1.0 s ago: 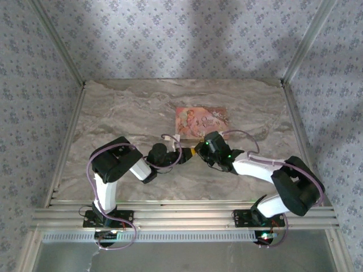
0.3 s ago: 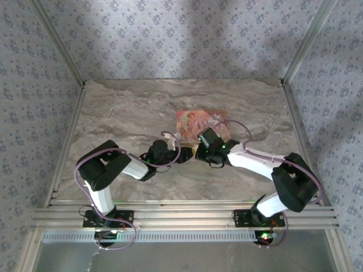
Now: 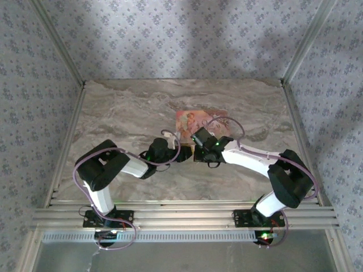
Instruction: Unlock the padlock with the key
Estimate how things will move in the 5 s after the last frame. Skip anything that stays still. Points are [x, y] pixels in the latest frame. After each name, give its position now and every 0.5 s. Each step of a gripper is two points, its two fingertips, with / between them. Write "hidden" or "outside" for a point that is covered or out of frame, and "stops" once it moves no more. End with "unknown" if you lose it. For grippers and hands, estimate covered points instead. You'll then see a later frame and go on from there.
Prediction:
pink decorated box: [202, 129] [202, 130] [201, 130] [200, 130] [198, 129] [196, 128] [193, 126] stops
robot's left gripper: [190, 150]/[193, 150] [187, 148]/[190, 148] [180, 145]/[184, 145] [176, 144]/[180, 145] [174, 145]/[178, 145] [163, 144]/[170, 144] [154, 144]/[162, 144] [137, 145]/[156, 146] [113, 143]/[135, 142] [100, 150]/[123, 147] [102, 154]/[125, 152]
robot's right gripper: [201, 156]/[201, 156] [202, 156]/[202, 156] [207, 153]/[207, 153] [205, 152]/[205, 152] [200, 147]/[200, 147] [192, 145]/[192, 145] [191, 141]/[191, 141] [180, 144]/[180, 144] [170, 151]/[170, 151] [154, 167]/[154, 167] [150, 171]/[154, 168]

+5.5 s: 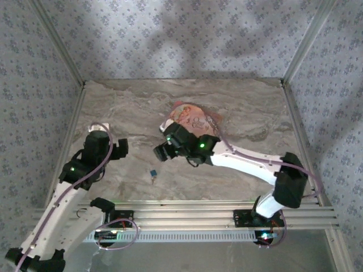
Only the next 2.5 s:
robot's left gripper: [99, 143]/[122, 141] [98, 128]/[120, 130] [99, 134]/[119, 133] [103, 133]/[122, 131] [106, 130]/[124, 129] [106, 130]/[124, 129]
robot's right gripper: [159, 149]/[176, 138] [215, 124]/[236, 120] [246, 132]/[267, 134] [248, 121]/[269, 123] [245, 130]/[265, 132] [246, 129]/[265, 132]

